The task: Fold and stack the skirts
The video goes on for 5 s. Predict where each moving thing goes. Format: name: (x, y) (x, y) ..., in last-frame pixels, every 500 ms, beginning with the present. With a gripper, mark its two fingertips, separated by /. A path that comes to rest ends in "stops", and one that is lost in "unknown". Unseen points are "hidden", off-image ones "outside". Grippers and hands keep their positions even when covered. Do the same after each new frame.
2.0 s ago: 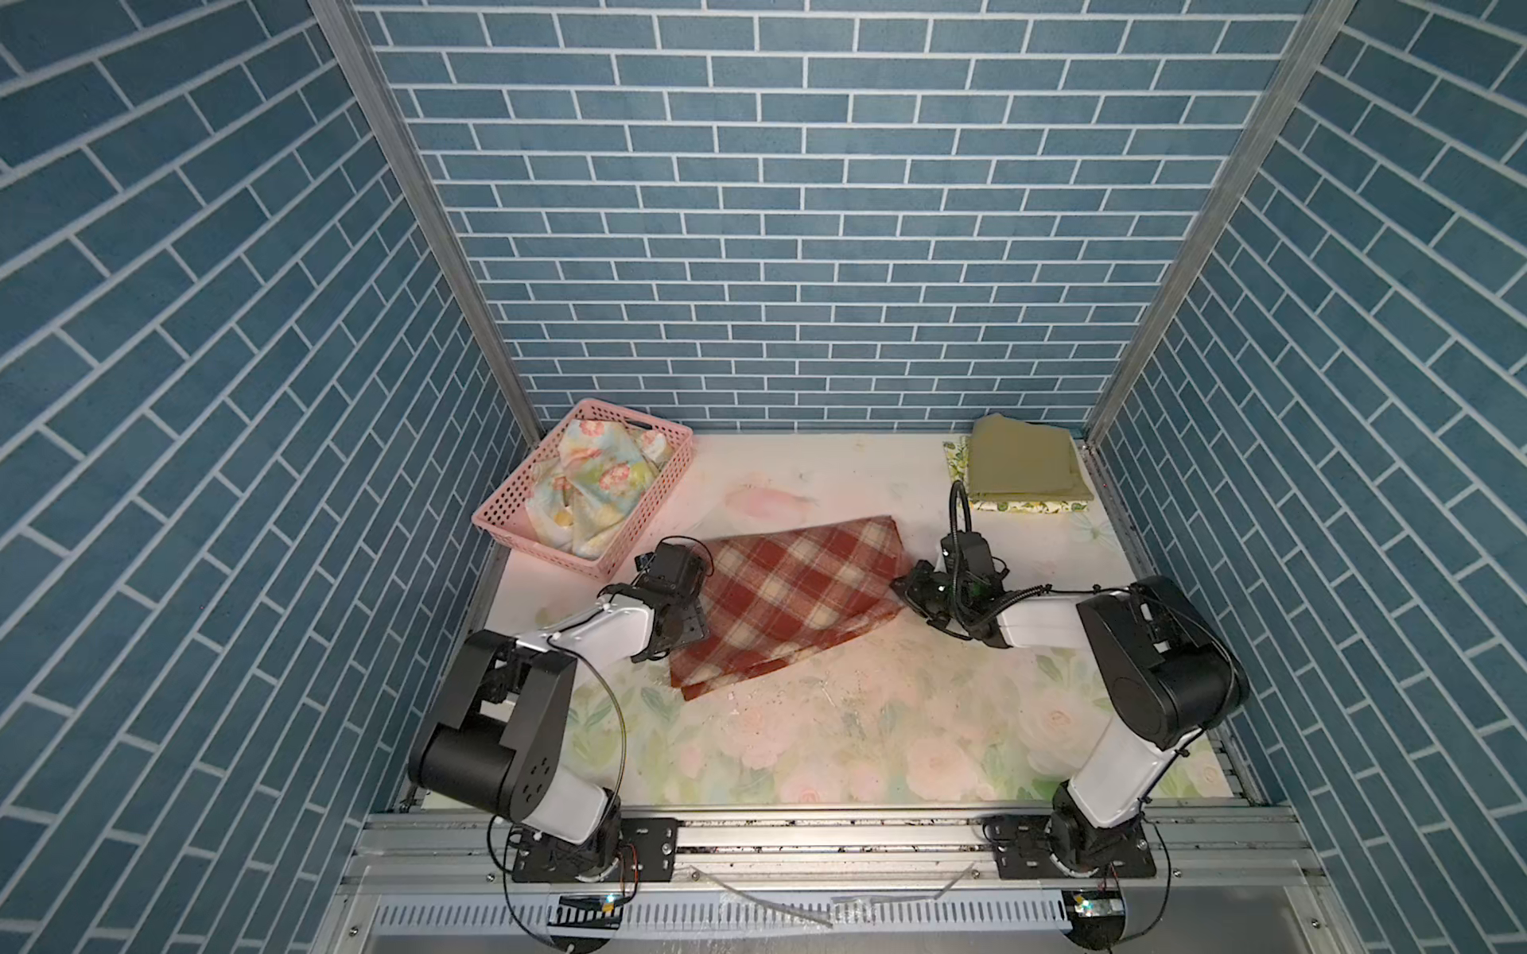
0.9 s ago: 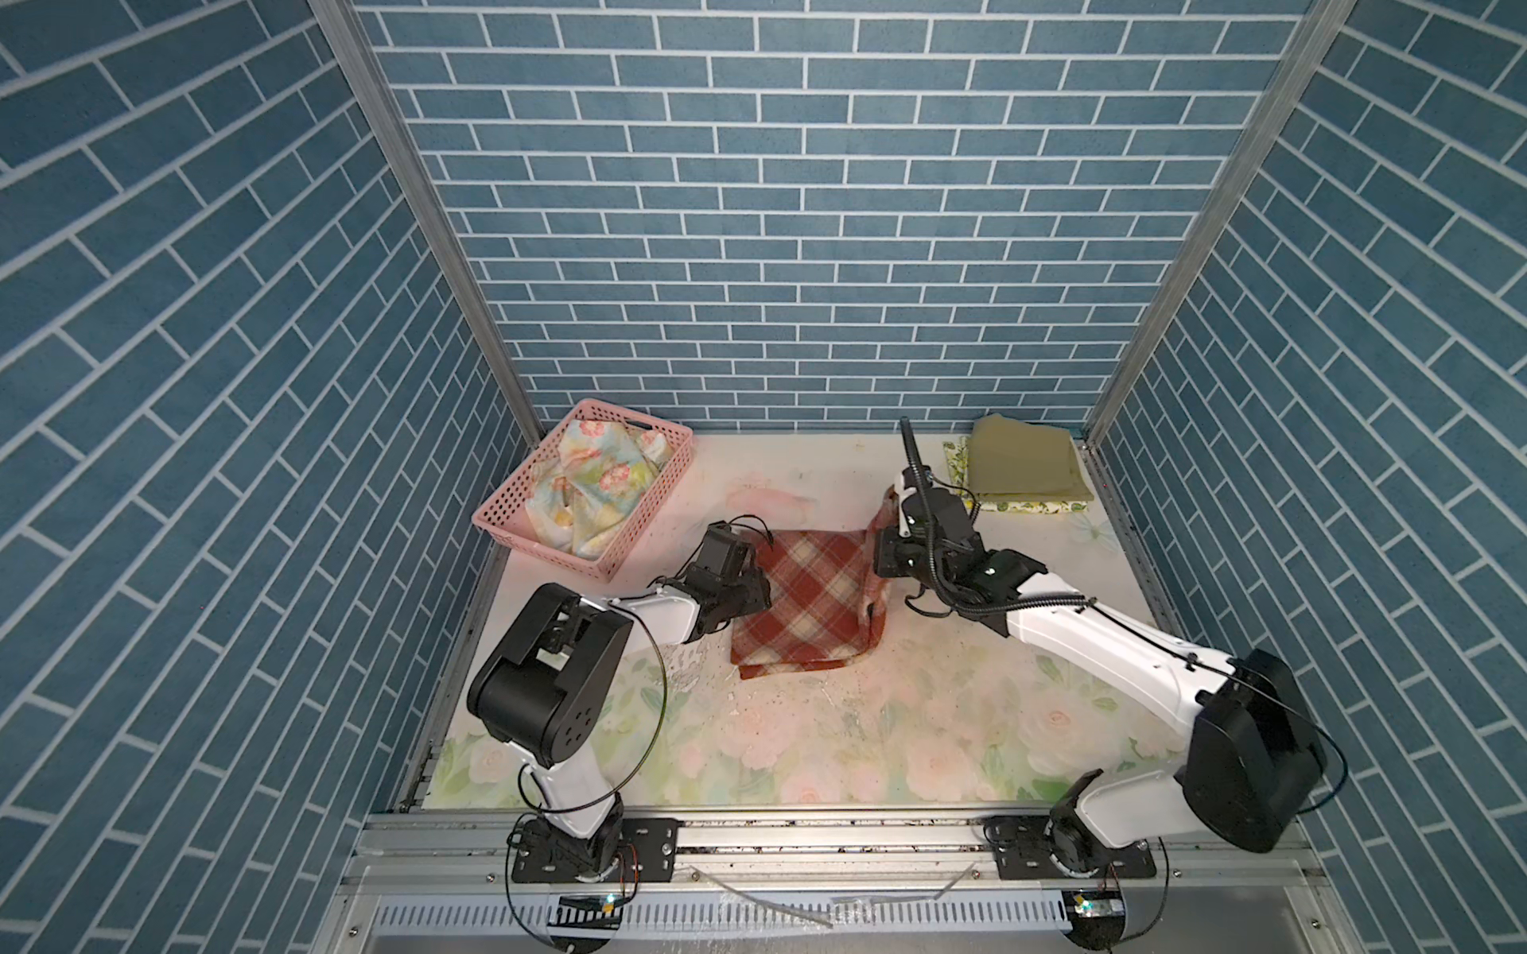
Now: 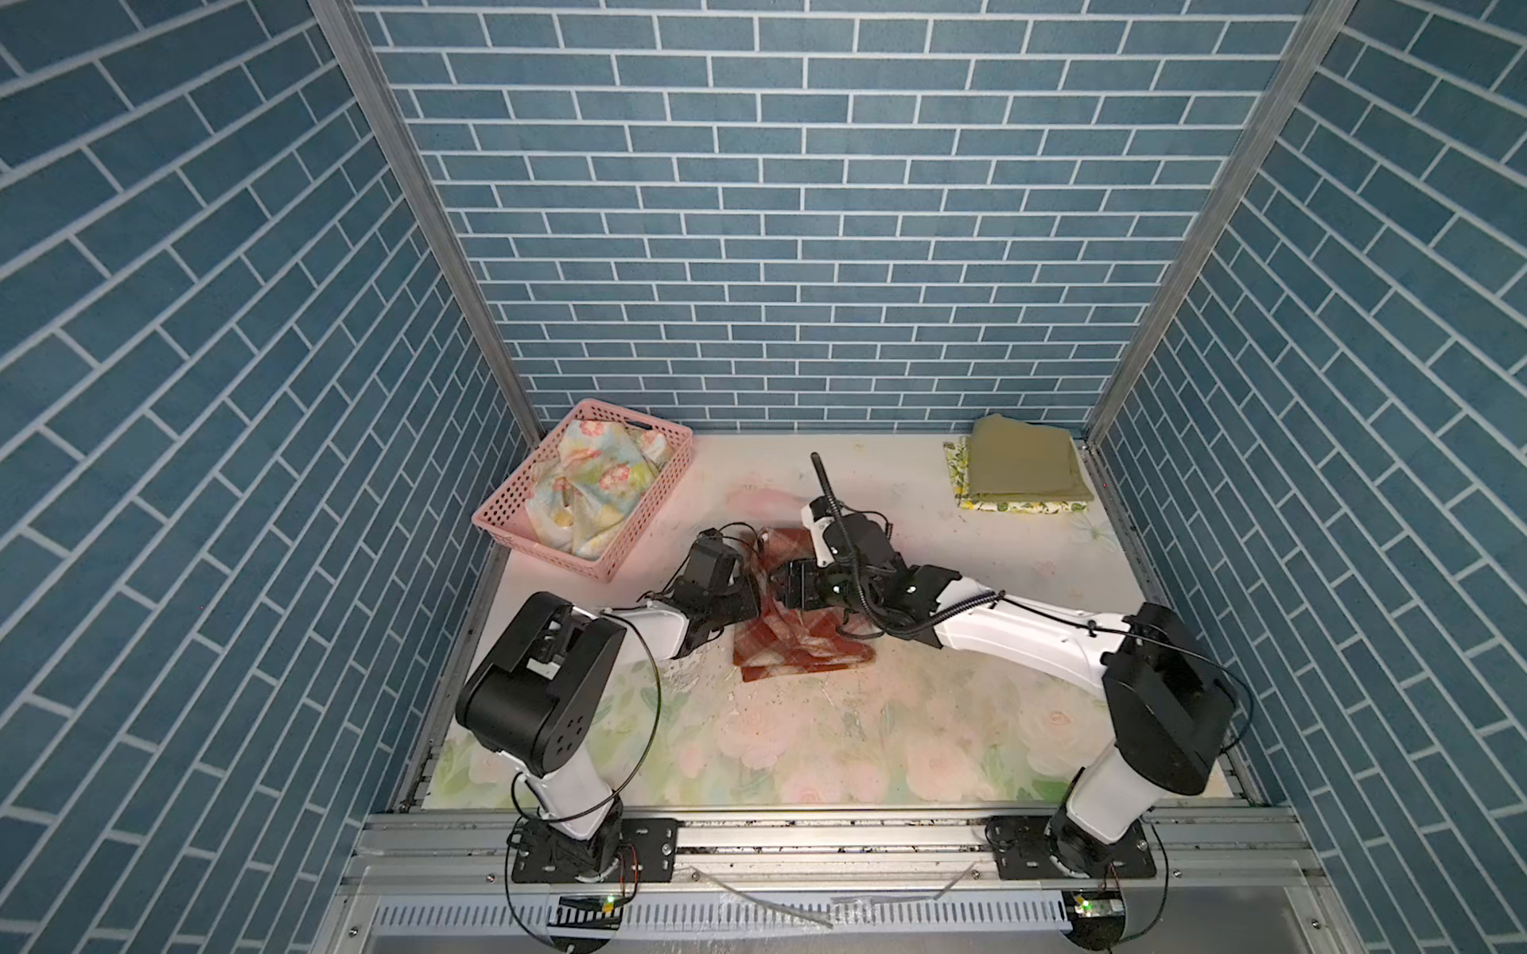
robot's left gripper: (741, 602)/(764, 595) (715, 618)/(743, 607) (687, 630)/(714, 617) (761, 576)/(788, 570) (791, 557)/(818, 553) (749, 565)/(775, 558) (752, 567)/(777, 560) (752, 567)/(777, 560) (752, 567)/(776, 560) (751, 568)/(776, 560) (761, 548)/(791, 540)
robot's right gripper: (769, 575)/(803, 571) (841, 550)/(874, 554) (854, 545)/(888, 550) (861, 569)/(891, 572) (878, 575)/(907, 579) (866, 585)/(894, 588) (817, 547)/(840, 552) (833, 597)/(855, 602) (818, 602)/(829, 603) (824, 648)/(832, 647) (844, 598)/(852, 598)

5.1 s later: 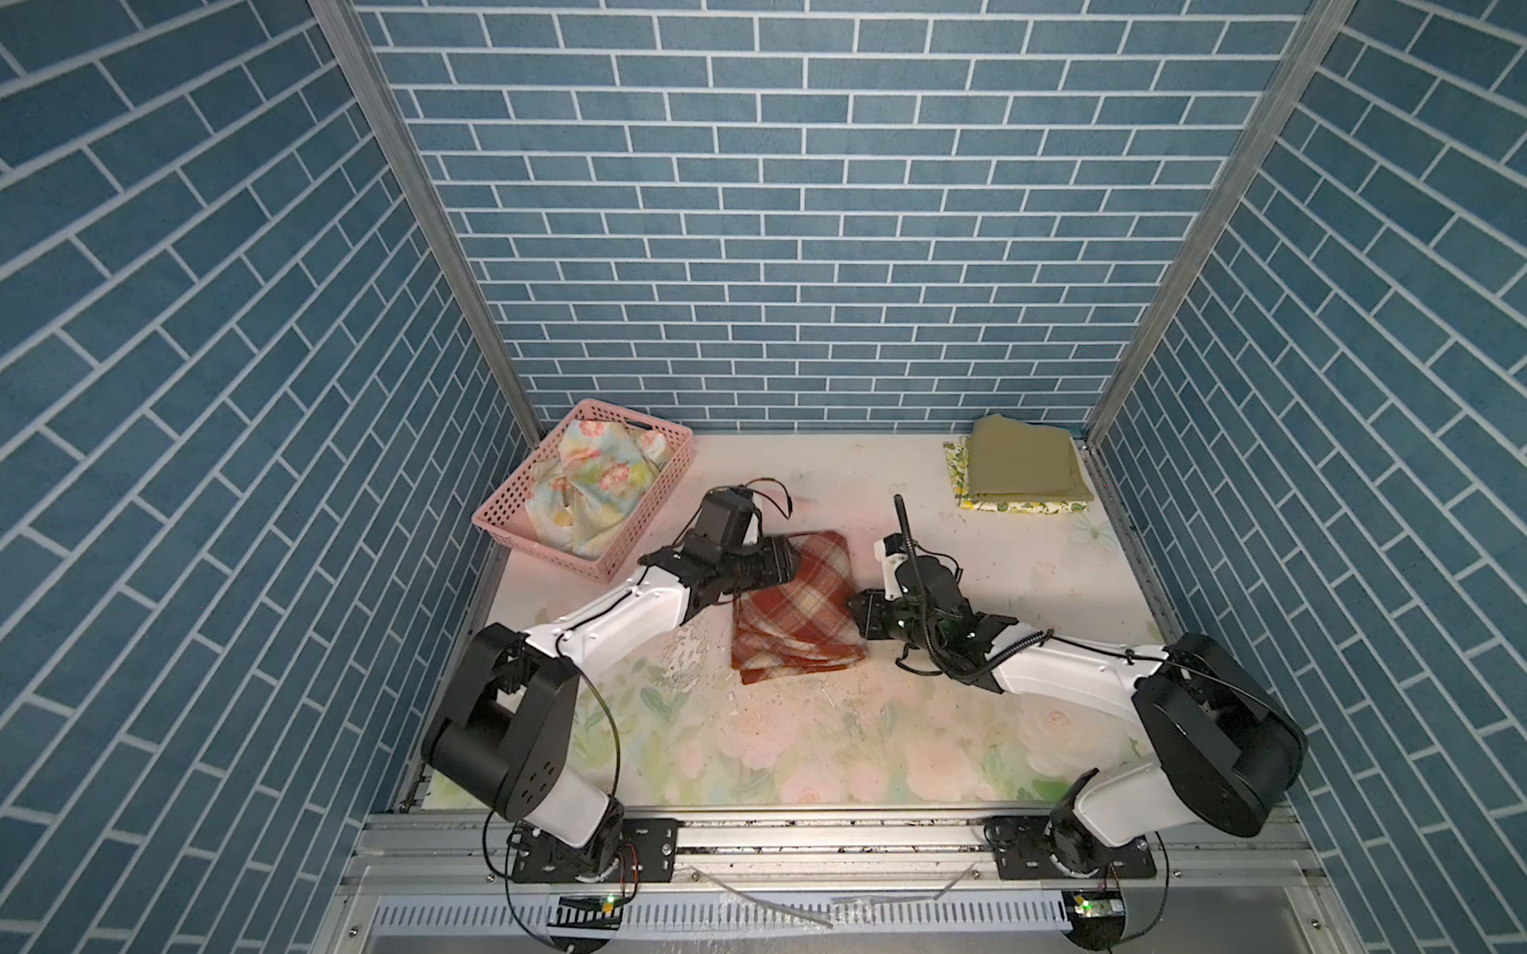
red plaid skirt: (794, 603) (797, 605) (797, 606) (799, 606) (811, 593) (825, 578) (876, 544) (935, 505) (988, 471) (1012, 452) (1018, 456)
robot's left gripper: (769, 565)/(800, 557) (754, 637)/(782, 628) (759, 634)/(784, 626) (763, 635)/(767, 634) (765, 632)/(768, 631) (737, 591)/(784, 586) (740, 576)/(791, 572) (760, 567)/(808, 563) (774, 552)/(821, 549) (781, 550)/(827, 546) (788, 544)/(835, 541)
robot's right gripper: (845, 601)/(854, 601) (853, 610)/(874, 612) (826, 568)/(864, 575) (803, 552)/(831, 553) (804, 554)/(806, 554) (830, 531)/(834, 532) (906, 448)/(911, 448) (941, 411)/(946, 412) (998, 419)/(1002, 420) (1028, 391)/(1031, 391) (1031, 394)/(1061, 398)

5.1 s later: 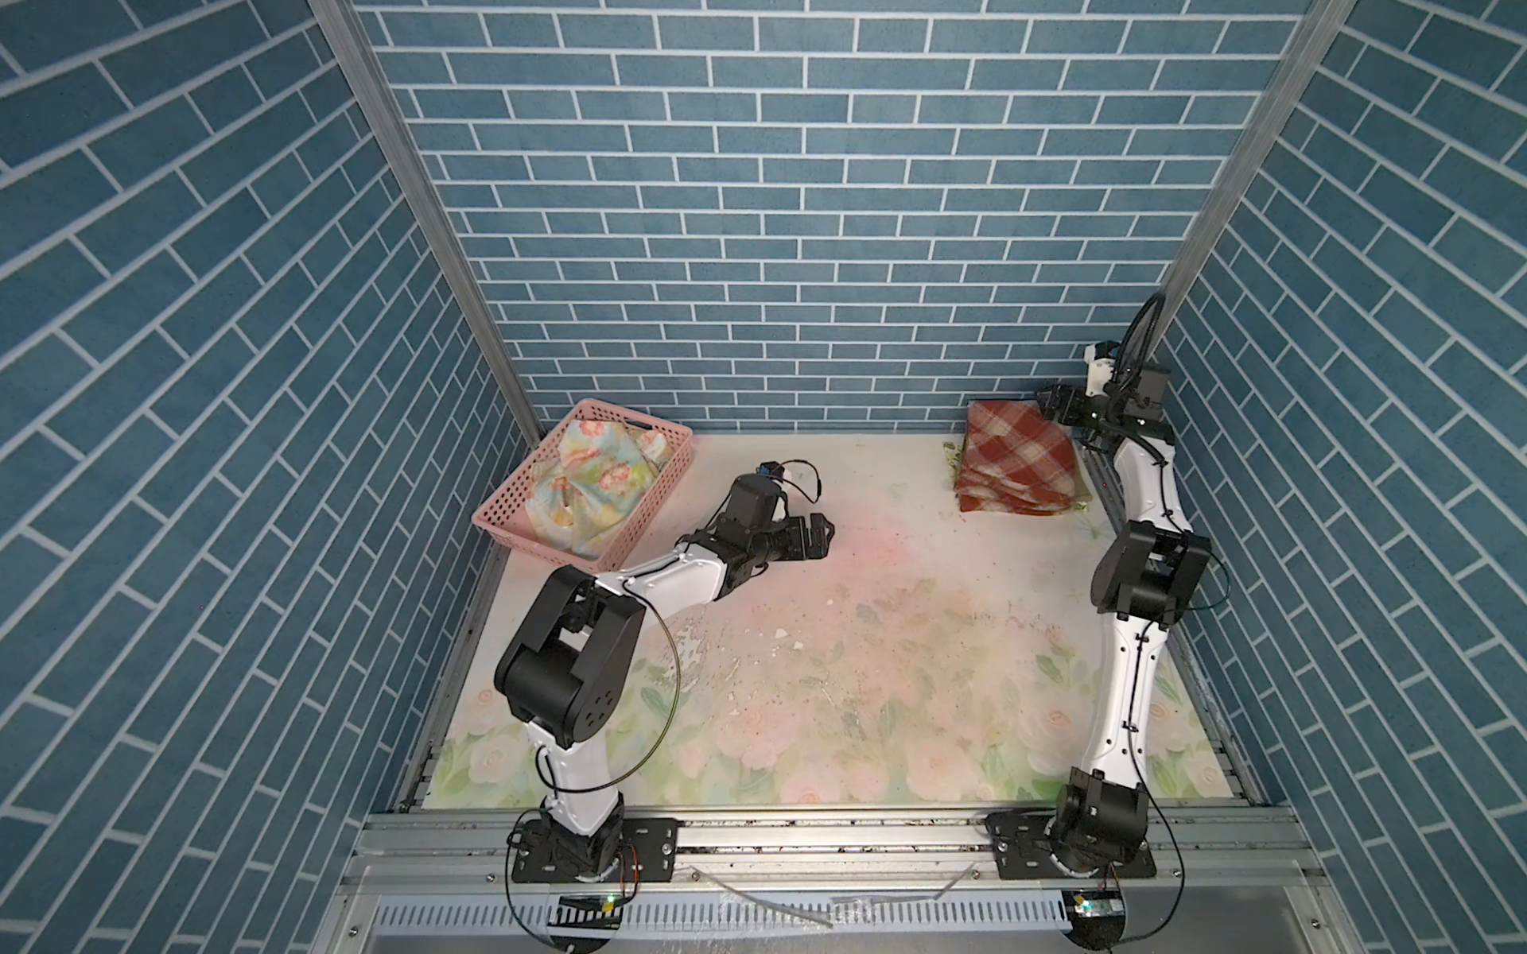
pastel floral skirt: (594, 484) (594, 484) (594, 484) (598, 483) (664, 486) (743, 552) (766, 594) (772, 591) (804, 577) stops
robot's left gripper: (785, 532)/(833, 530) (641, 430)/(699, 414) (582, 492)/(629, 474) (614, 475)/(616, 474) (661, 360)/(663, 359) (750, 550)/(802, 560) (669, 573)/(728, 567) (649, 594)/(704, 581) (662, 597)/(714, 585) (732, 497)/(783, 499) (718, 518)/(765, 523)
robot's right gripper: (1032, 389)/(1068, 393) (994, 355)/(1051, 349) (869, 498)/(913, 484) (874, 493)/(919, 480) (918, 470)/(968, 470) (959, 509)/(1013, 512) (846, 575)/(890, 566) (820, 579)/(821, 579) (904, 587)/(944, 590) (941, 560)/(980, 578) (934, 558)/(934, 558)

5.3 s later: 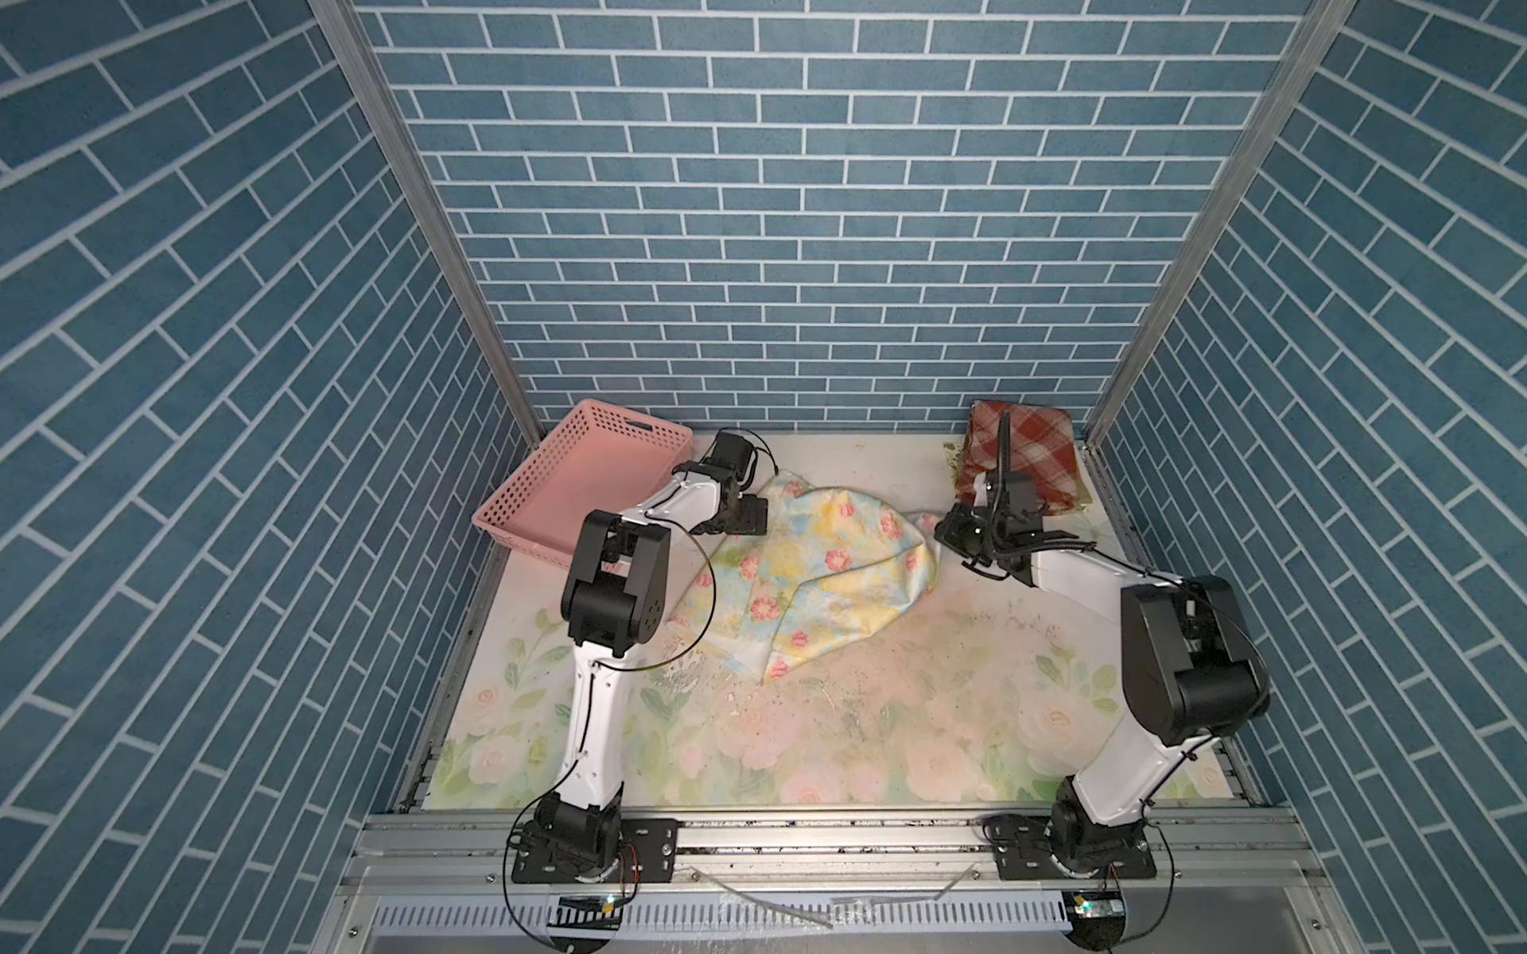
pastel floral skirt: (806, 575) (854, 565) (879, 547) (894, 503) (867, 550) (836, 559) (830, 560) (829, 564) stops
robot's left gripper: (711, 524)/(758, 524) (725, 489)/(769, 481) (770, 492)/(811, 485) (733, 443)/(783, 437) (672, 513)/(721, 495) (696, 537)/(744, 524) (674, 536)/(723, 518) (659, 541)/(706, 519) (706, 520)/(751, 505) (735, 475)/(775, 463) (750, 485)/(766, 480)
robot's right gripper: (937, 528)/(938, 528) (942, 470)/(943, 470) (925, 460)/(926, 460) (950, 334)/(952, 334) (795, 456)/(830, 447) (863, 490)/(911, 482) (801, 552)/(847, 538) (825, 571)/(826, 570) (886, 541)/(888, 541) (896, 549)/(897, 549) (905, 533)/(906, 532)

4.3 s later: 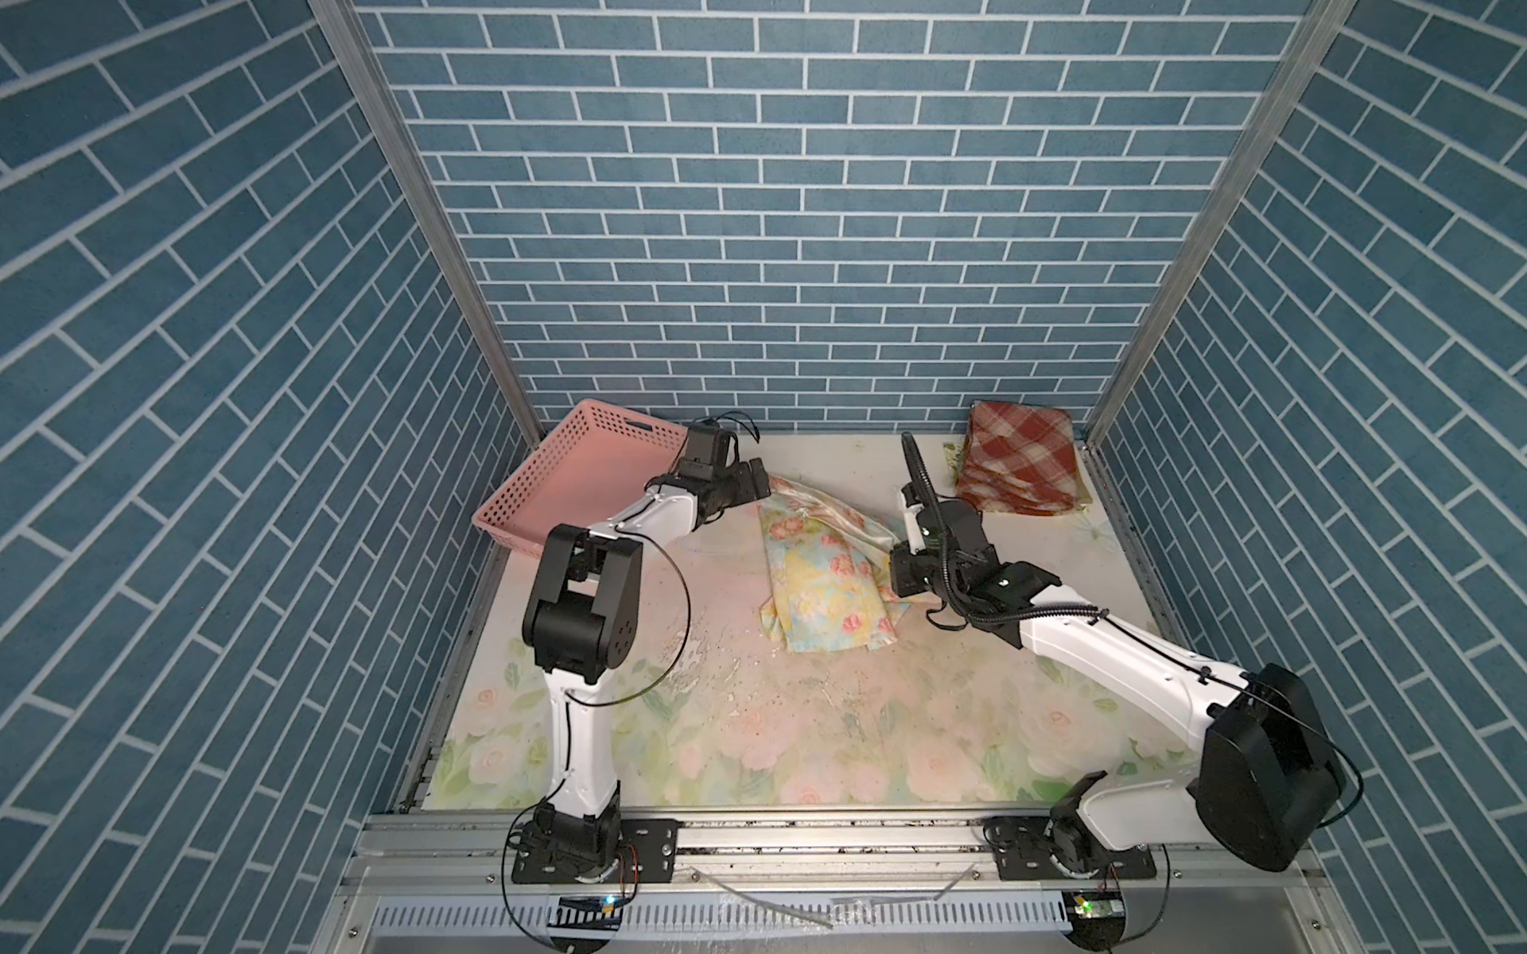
pastel floral skirt: (828, 572) (834, 574) (835, 564) (861, 555) (894, 566) (862, 569) (842, 570) (842, 570) (840, 568) (810, 570) (785, 578)
robot's left gripper: (723, 490)/(767, 477) (737, 488)/(773, 478) (757, 477)/(759, 477) (716, 428)/(718, 428) (722, 412)/(725, 412) (714, 478)/(753, 480) (700, 529)/(744, 530) (685, 576)/(729, 578) (675, 596)/(714, 593) (706, 598)/(707, 597) (705, 599)/(706, 599)
robot's right gripper: (897, 548)/(898, 548) (902, 539)/(903, 539) (917, 524)/(919, 524) (1010, 487)/(1012, 487) (1012, 421)/(1013, 421) (925, 469)/(965, 482) (946, 543)/(989, 555) (958, 594)/(993, 606) (979, 599)/(980, 600) (906, 535)/(907, 535) (746, 572)/(768, 567)

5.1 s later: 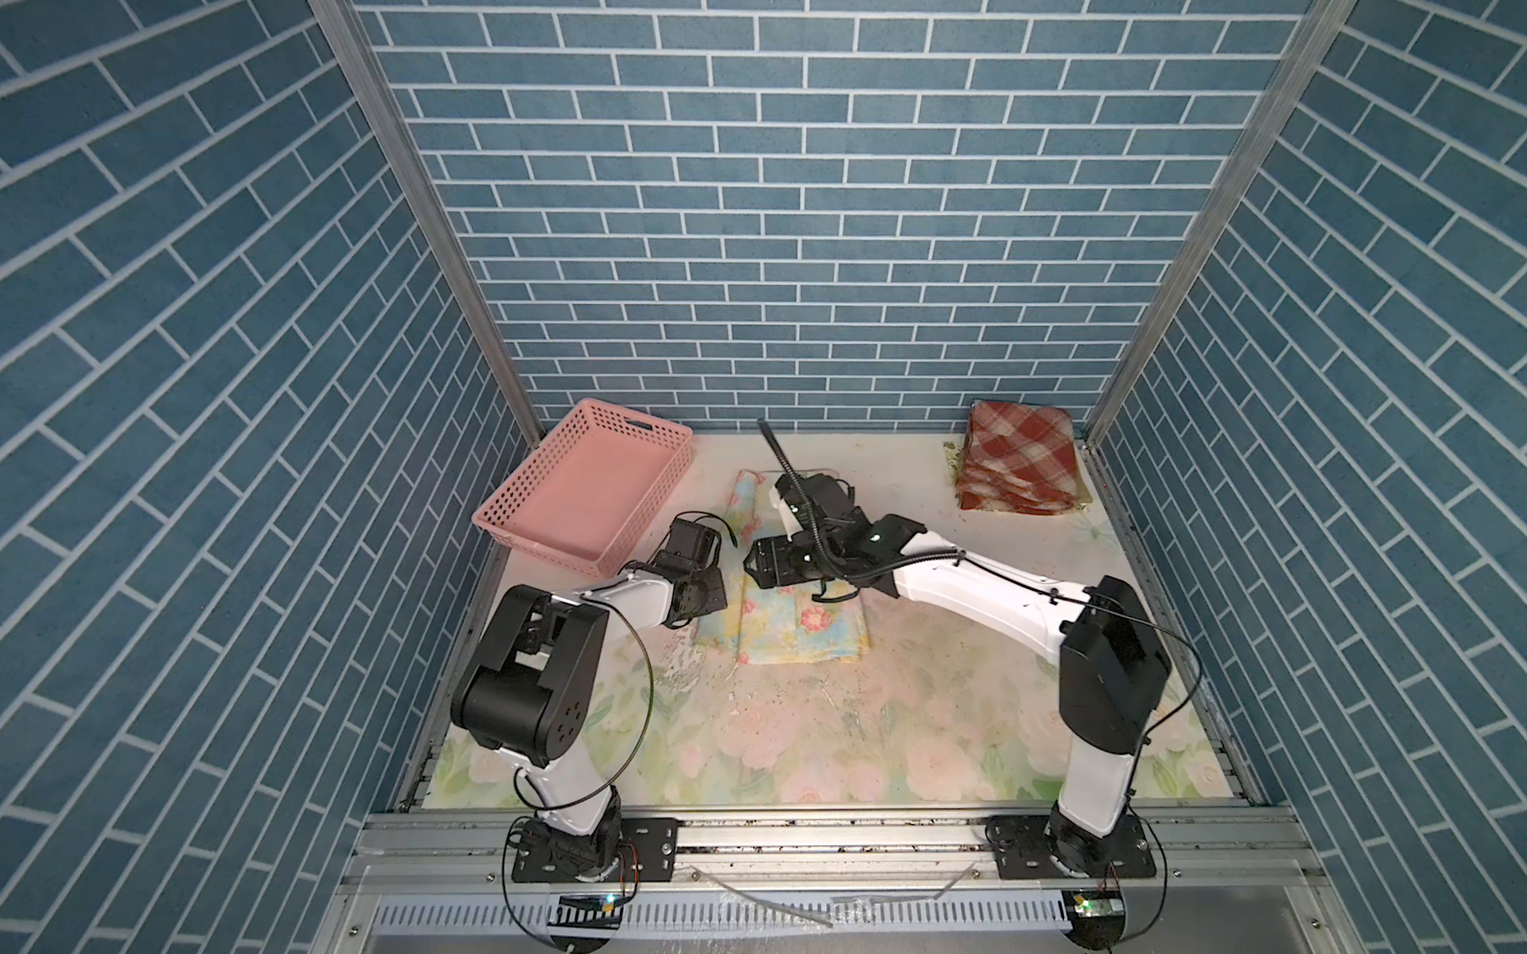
pastel floral skirt: (783, 580) (799, 570) (854, 584) (859, 594) (857, 592) (850, 585) (853, 574) stops
robot's left gripper: (705, 599)/(706, 599) (738, 609)/(739, 609) (861, 673)/(878, 673) (754, 627)/(801, 623) (707, 571)/(748, 567) (729, 592)/(731, 592) (720, 636)/(757, 632) (717, 596)/(751, 584) (745, 595)/(768, 584) (758, 568)/(759, 568) (750, 560)/(751, 560)
robot's right gripper: (746, 563)/(786, 557) (883, 514)/(925, 527) (962, 505)/(1011, 523) (947, 579)/(998, 597) (937, 592)/(977, 614) (913, 539)/(934, 550) (924, 514)/(962, 526) (949, 561)/(980, 578) (949, 573)/(971, 586) (958, 564)/(959, 565) (965, 545)/(966, 545)

